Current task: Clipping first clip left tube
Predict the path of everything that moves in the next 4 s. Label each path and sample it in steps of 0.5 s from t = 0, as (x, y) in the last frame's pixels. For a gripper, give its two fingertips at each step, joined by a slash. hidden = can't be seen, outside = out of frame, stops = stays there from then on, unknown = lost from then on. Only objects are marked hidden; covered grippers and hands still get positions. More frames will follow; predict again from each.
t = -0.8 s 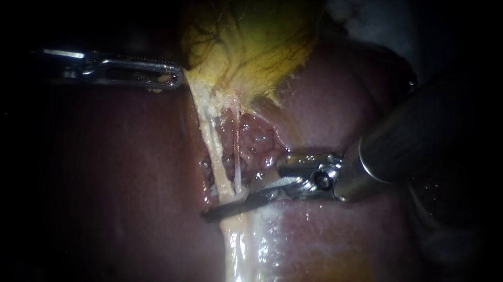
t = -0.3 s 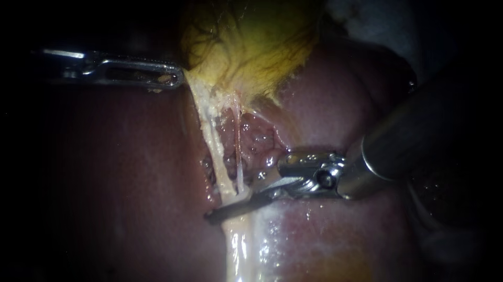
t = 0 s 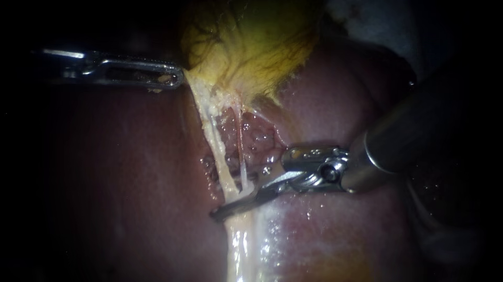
white surgical clip: (244, 197) (258, 184) (272, 172) (283, 179) (263, 192) (256, 185) (246, 181) (229, 195) (230, 208)
right gripper: (224, 197)/(211, 216) (239, 181)/(232, 208) (253, 164)/(253, 199) (259, 173)/(270, 211) (237, 187)/(253, 226) (231, 179)/(244, 215) (222, 176)/(233, 210) (205, 189)/(219, 225) (204, 203)/(219, 237)

